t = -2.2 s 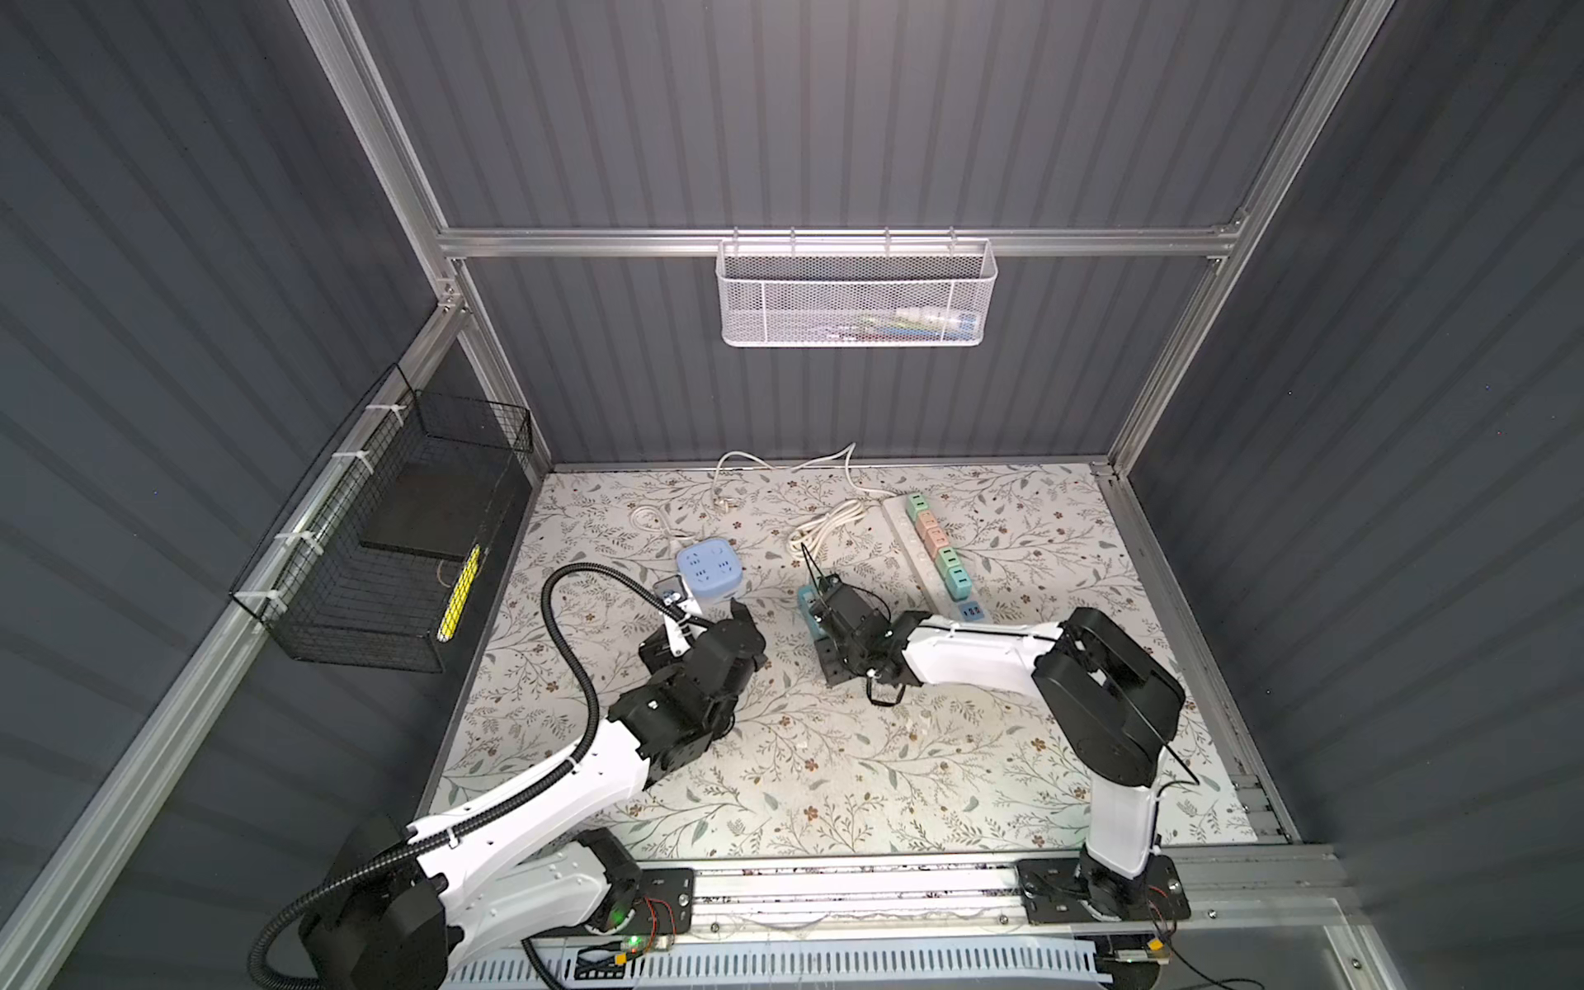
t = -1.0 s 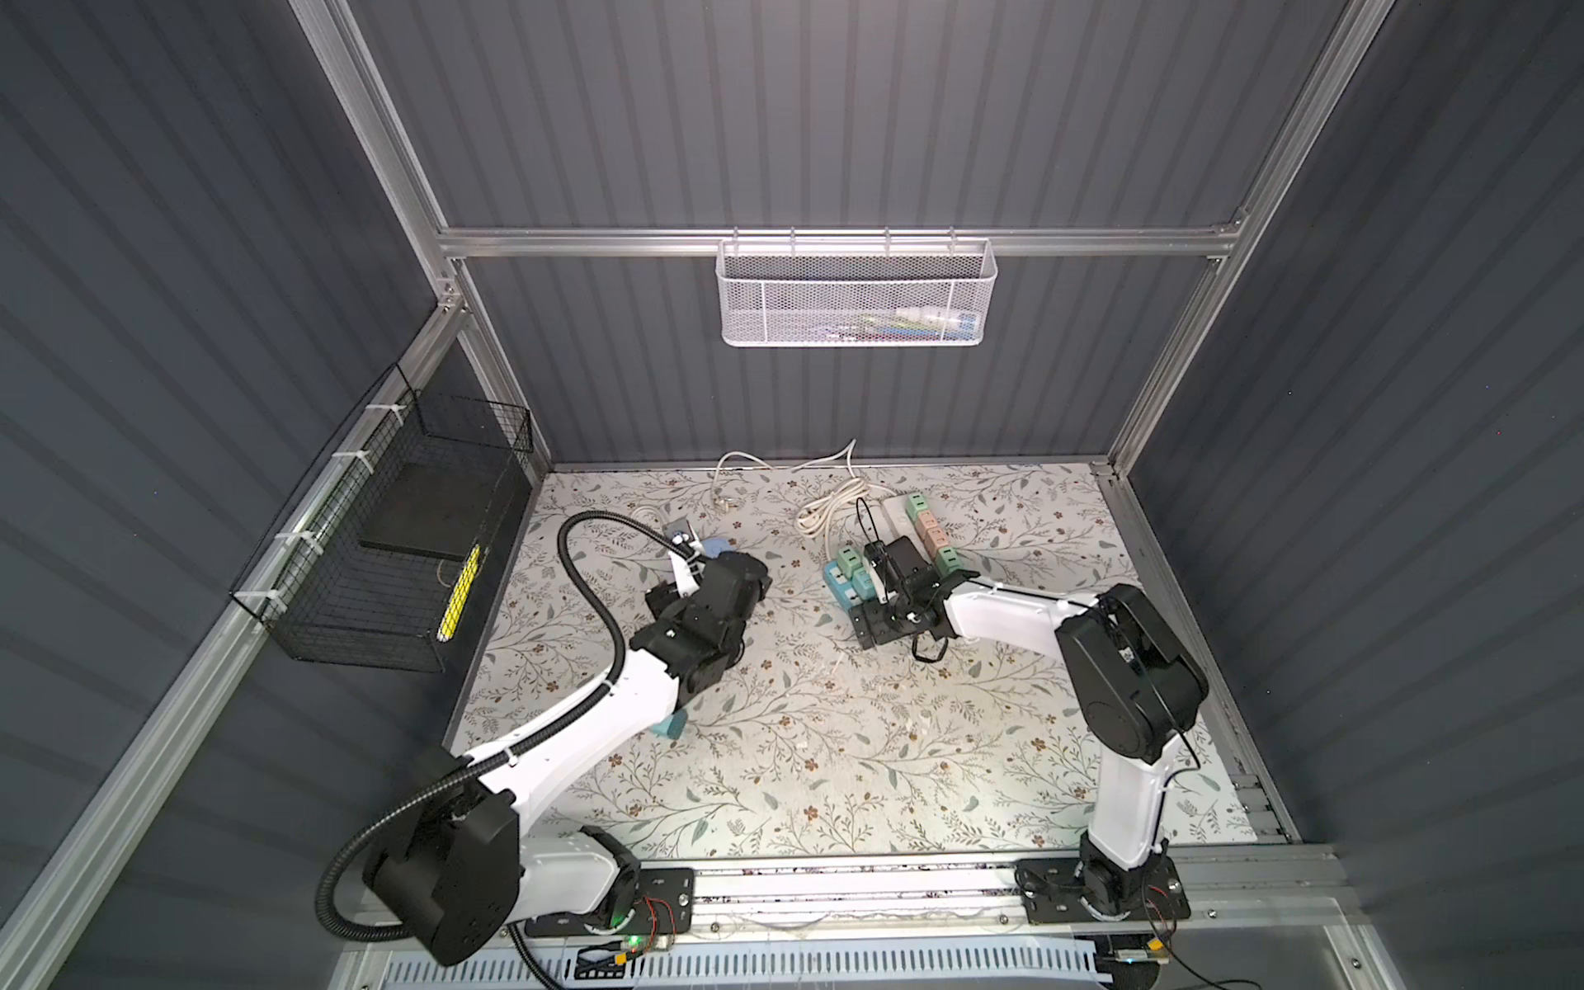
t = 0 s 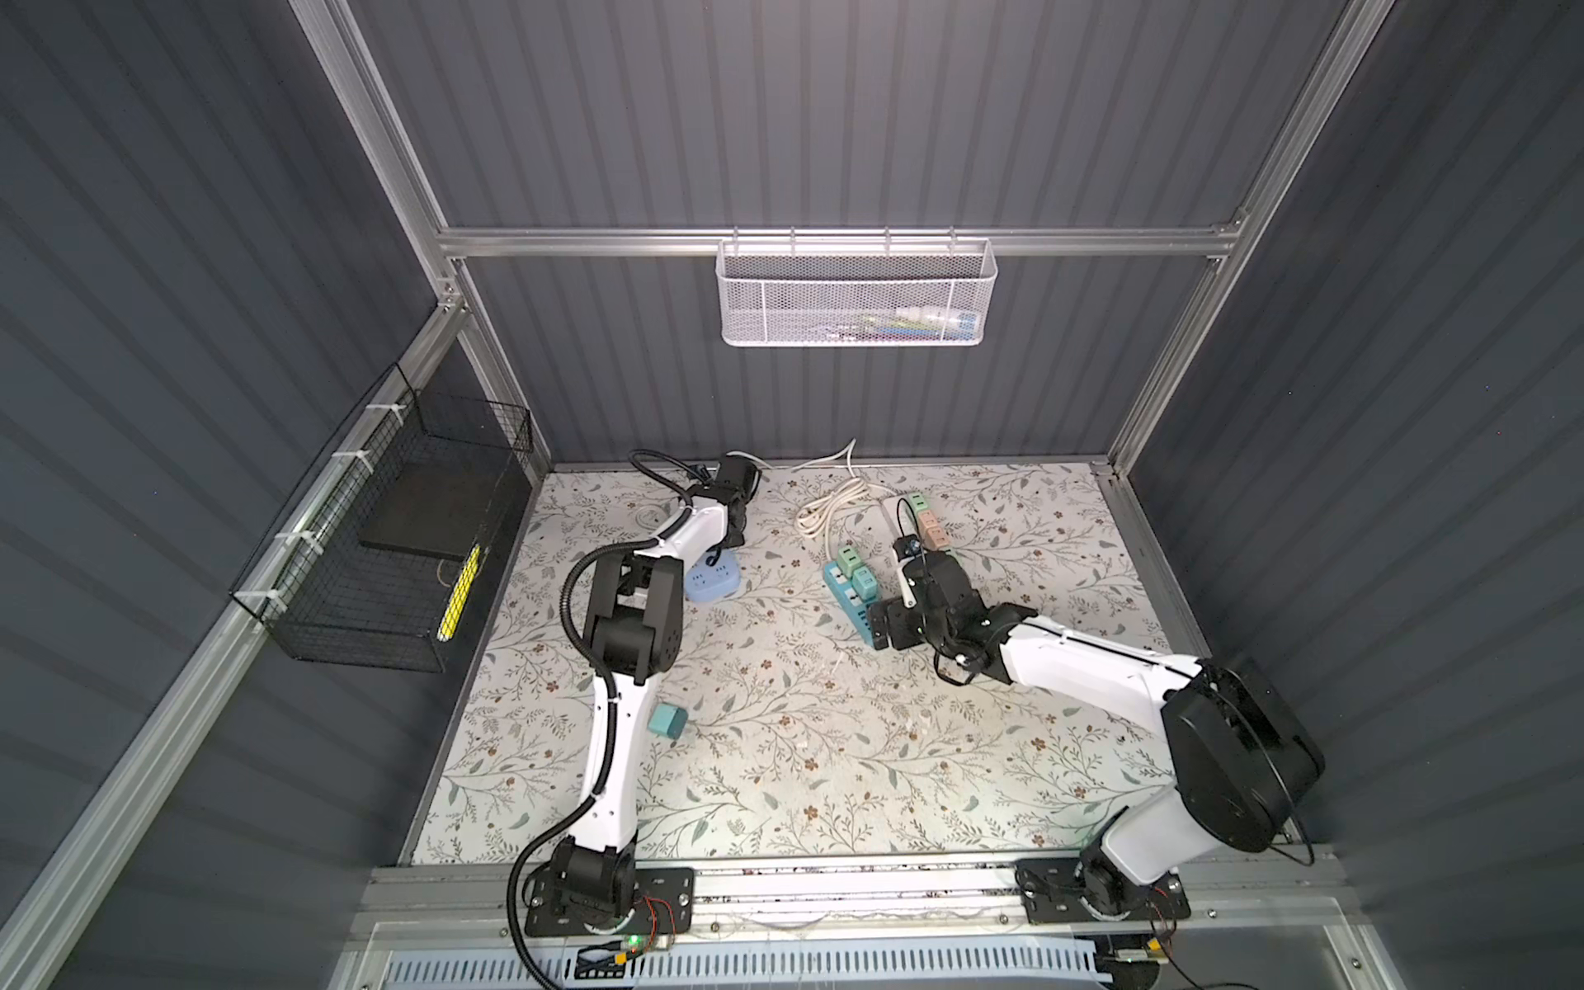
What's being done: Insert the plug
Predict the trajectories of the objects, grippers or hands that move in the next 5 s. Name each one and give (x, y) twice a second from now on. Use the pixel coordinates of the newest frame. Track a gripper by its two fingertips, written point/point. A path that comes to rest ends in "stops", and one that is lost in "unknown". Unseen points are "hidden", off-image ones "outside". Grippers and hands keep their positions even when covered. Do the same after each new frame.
blue square socket block: (713, 577) (708, 611) (738, 658) (732, 662) (714, 650) (685, 634) (681, 637) (707, 644) (733, 648) stops
robot's left gripper: (679, 542)/(718, 535) (701, 571)/(732, 572) (768, 622)/(804, 638) (732, 654)/(774, 661) (691, 672)/(739, 673) (691, 586)/(741, 582) (712, 589)/(750, 587) (758, 599)/(791, 593) (760, 587)/(806, 578) (642, 680)/(682, 640) (661, 730)/(692, 685)

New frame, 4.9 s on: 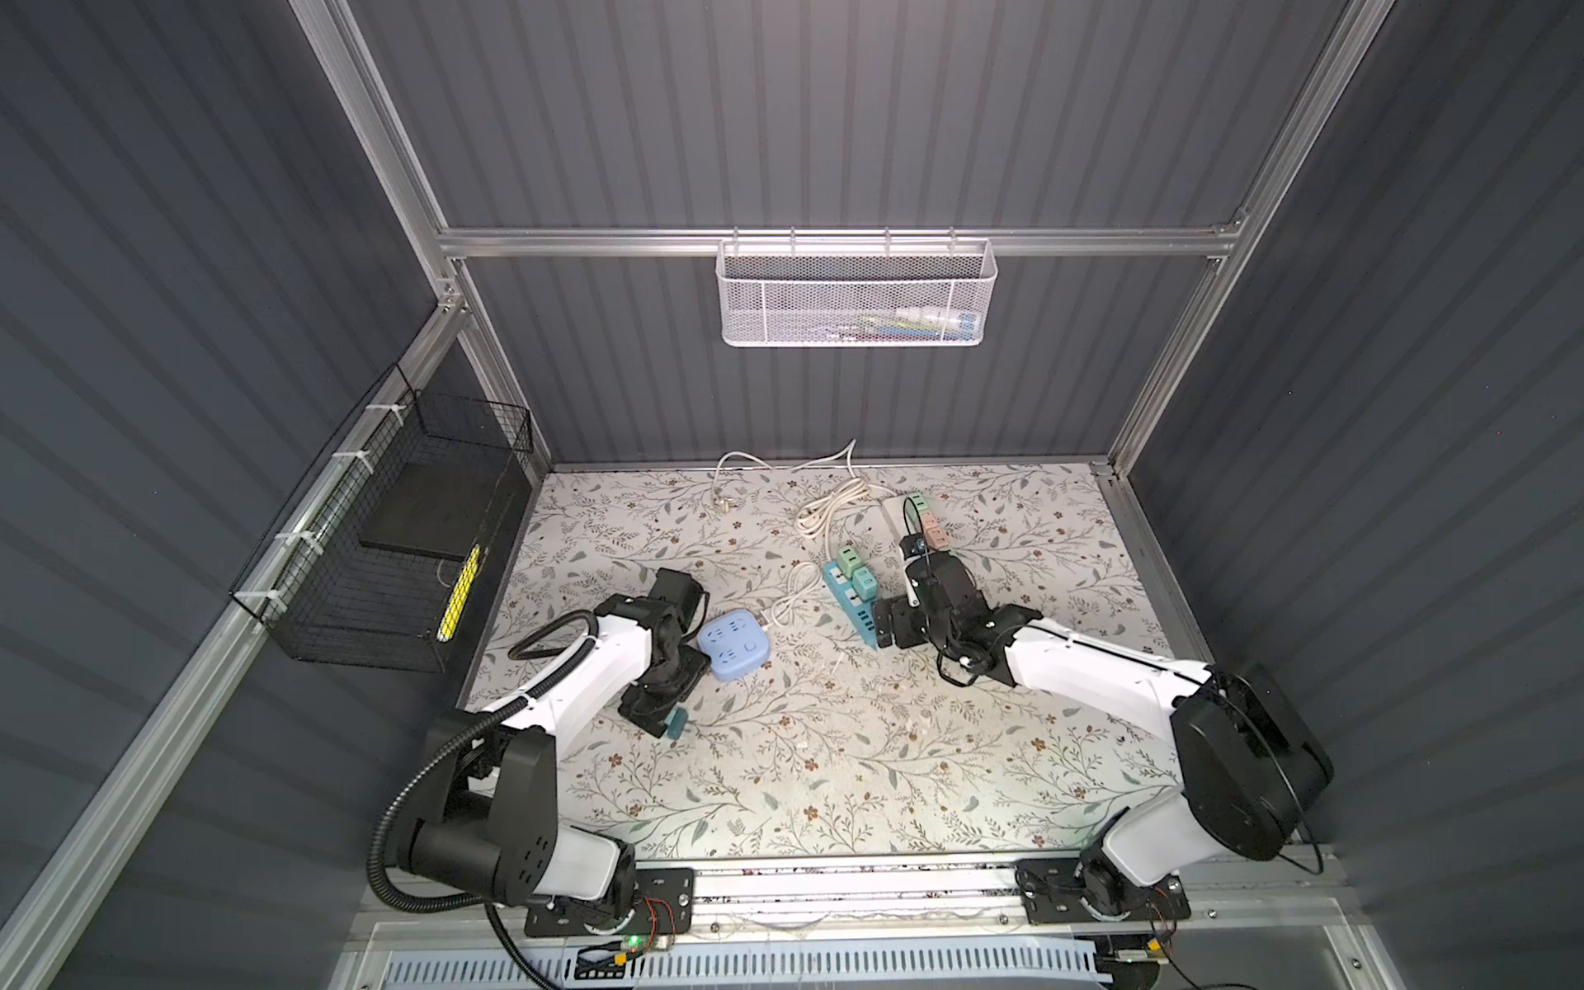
small teal plug: (668, 720) (668, 720) hidden hidden hidden hidden hidden hidden hidden (832, 604) (839, 601)
robot's left gripper: (660, 728)/(691, 683) (660, 744)/(685, 703) (662, 735)/(679, 712) (709, 650)/(736, 642) (802, 699)/(824, 715) (807, 714)/(828, 732) (801, 711)/(834, 739) (800, 715)/(827, 737) (799, 714)/(821, 730) (818, 627)/(843, 642) (832, 612)/(856, 629)
robot's right gripper: (873, 612)/(929, 598) (872, 613)/(928, 598) (871, 613)/(927, 599) (879, 608)/(936, 595) (938, 588)/(1000, 592) (935, 587)/(997, 591) (933, 583)/(994, 587) (932, 583)/(993, 587) (929, 585)/(989, 587) (894, 593)/(931, 588) (858, 622)/(877, 614)

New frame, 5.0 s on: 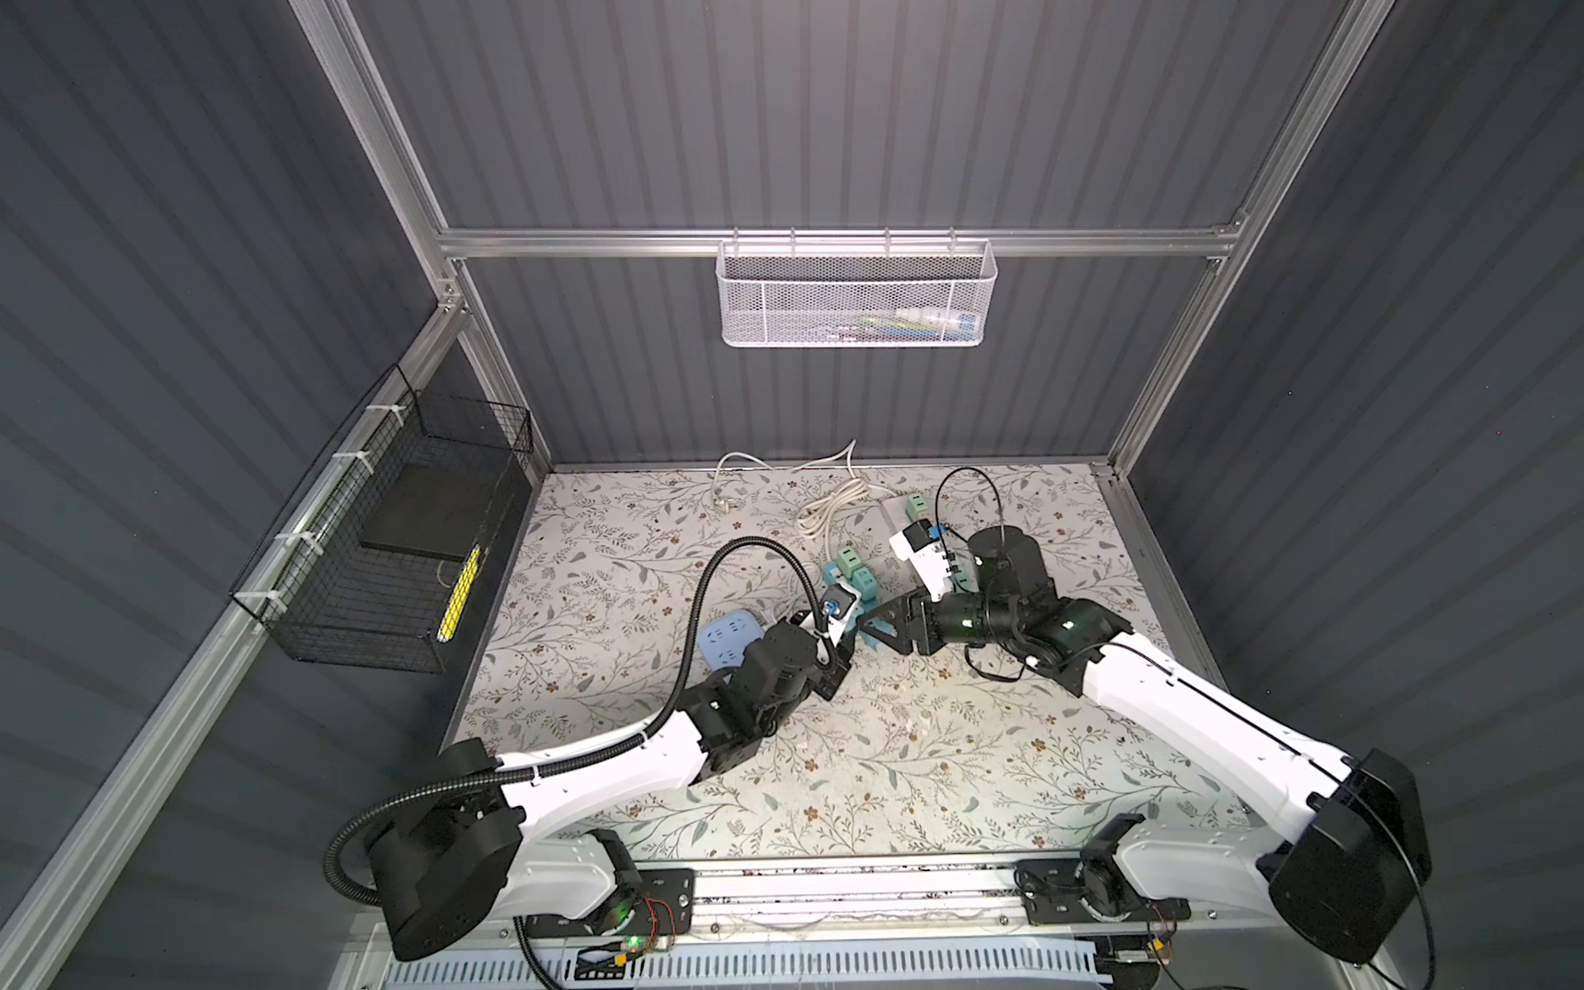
small teal plug: (839, 601) (837, 597) (831, 597) (817, 600) (786, 603) (755, 606) (736, 606) (733, 614) hidden hidden hidden
robot's left gripper: (832, 612)/(856, 629) (830, 608)/(855, 625) (829, 606)/(853, 623) (782, 595)/(834, 618) (627, 608)/(684, 584) (642, 673)/(674, 628) stops
robot's right gripper: (858, 622)/(877, 614) (841, 615)/(857, 609) (832, 609)/(844, 604) (817, 610)/(827, 603) (782, 617)/(796, 610) (743, 607)/(757, 600) (721, 603)/(736, 597) stops

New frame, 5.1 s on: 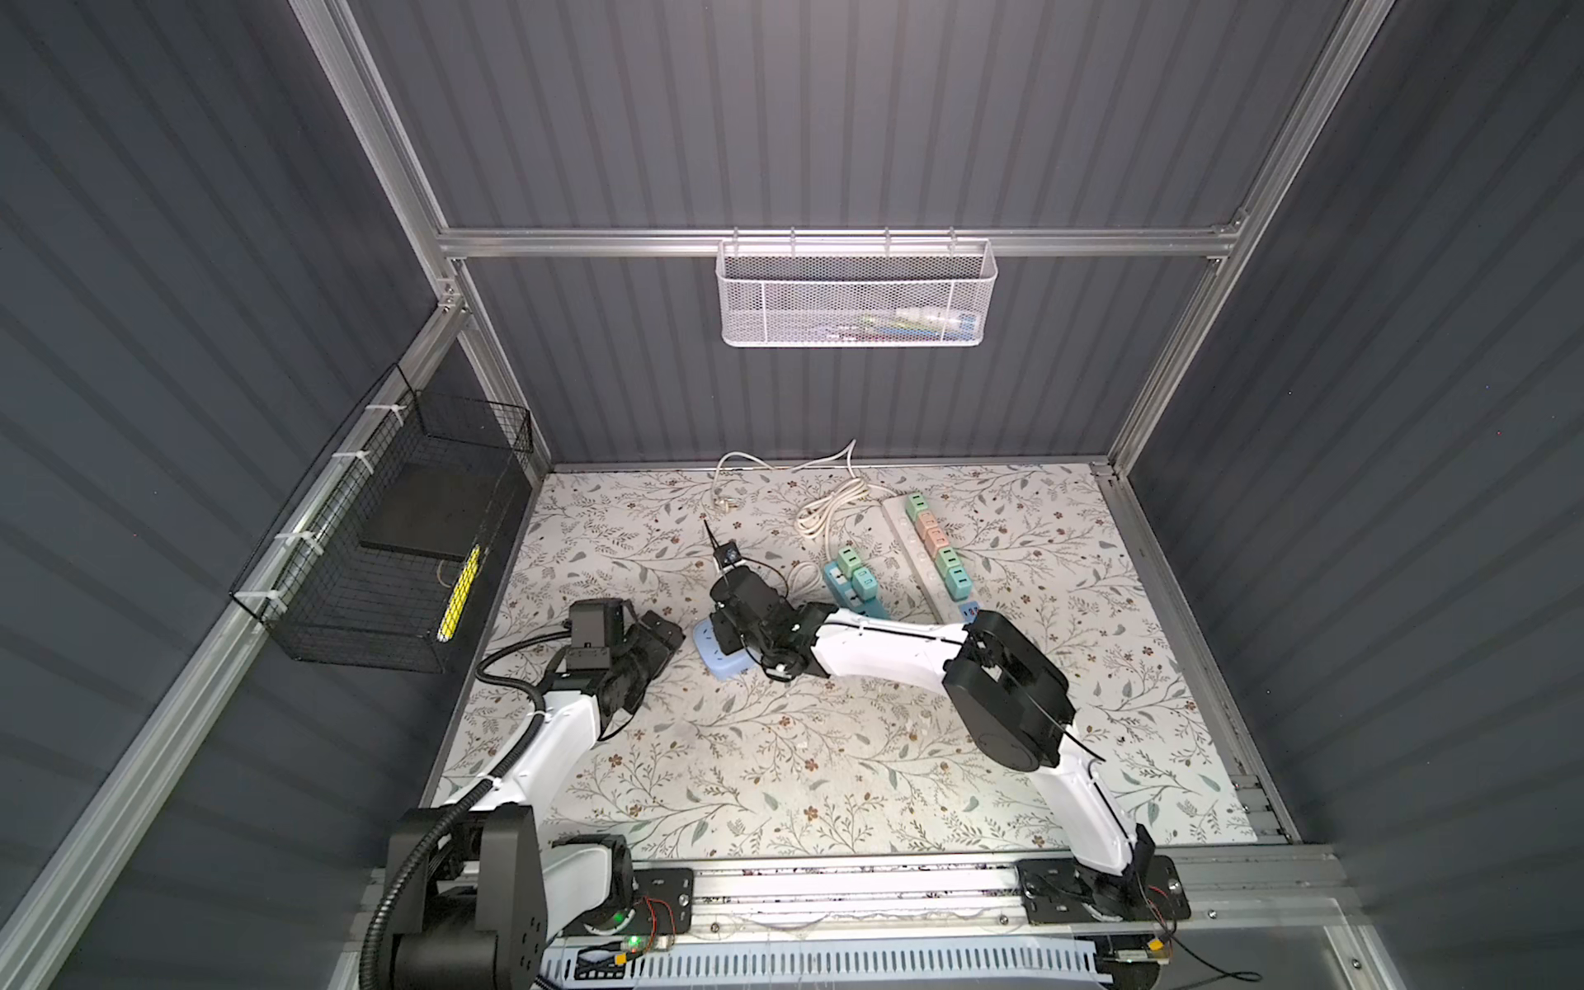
blue square socket block: (725, 646) (727, 649) (733, 653) (755, 663) stops
robot's left gripper: (647, 676)/(678, 629) (646, 676)/(678, 629) (643, 676)/(675, 629) (640, 677)/(672, 629) (639, 675)/(672, 625) (634, 643)/(671, 595) (643, 640)/(679, 593) (648, 640)/(683, 594) (645, 594)/(682, 553) (612, 577)/(656, 539) (590, 615)/(647, 591)
robot's right gripper: (718, 611)/(733, 605) (717, 614)/(732, 607) (729, 624)/(744, 617) (746, 637)/(761, 629) (750, 653)/(771, 639) (748, 640)/(783, 617) (757, 617)/(793, 597) (760, 623)/(794, 604) (781, 600)/(834, 570) (878, 561)/(944, 533) (1025, 543)/(1096, 546)

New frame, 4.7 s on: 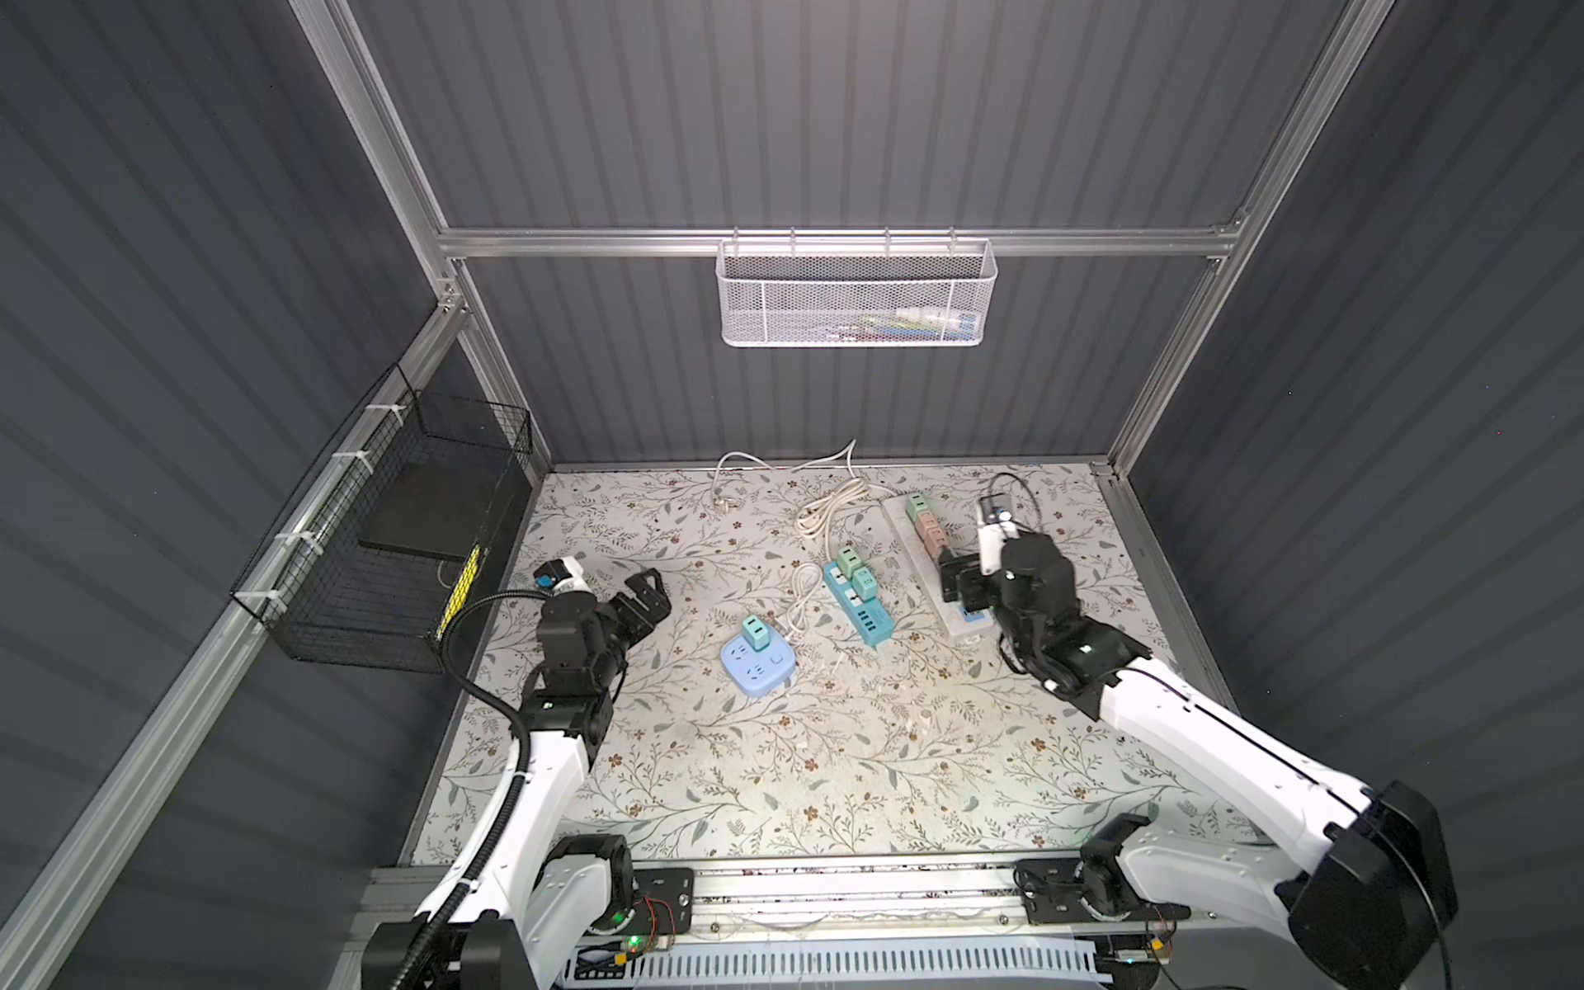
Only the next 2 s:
robot's left gripper: (609, 607)/(654, 572) (587, 621)/(646, 601) (596, 627)/(655, 614) (615, 597)/(672, 592) (616, 602)/(673, 597)
robot's right gripper: (942, 549)/(1009, 533) (1038, 558)/(1108, 562) (1008, 612)/(1070, 607) (1047, 571)/(1110, 581) (1043, 576)/(1104, 587)

